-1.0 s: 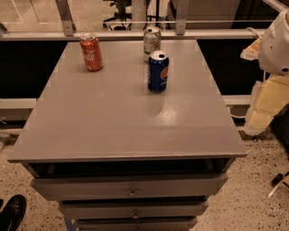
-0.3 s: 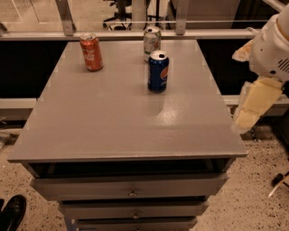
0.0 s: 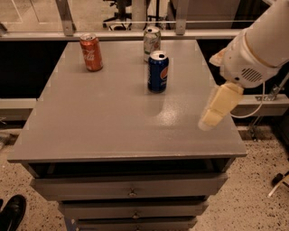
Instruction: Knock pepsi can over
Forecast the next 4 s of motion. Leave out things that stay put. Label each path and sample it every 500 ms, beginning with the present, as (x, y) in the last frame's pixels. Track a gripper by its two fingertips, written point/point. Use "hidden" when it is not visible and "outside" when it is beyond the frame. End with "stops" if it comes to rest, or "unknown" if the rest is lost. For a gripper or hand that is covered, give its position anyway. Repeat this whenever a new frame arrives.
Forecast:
blue Pepsi can: (158, 72) (158, 72) (158, 72) (158, 72) (155, 73) (142, 86) (134, 94) (127, 98) (120, 102)
robot gripper: (204, 126)/(211, 60) (178, 118)/(193, 59) (160, 108)/(179, 58) (146, 98)/(168, 56) (135, 93)/(160, 55) (119, 89)/(145, 54) (115, 89)/(142, 54) (117, 91)/(143, 55) (118, 94)/(145, 55)

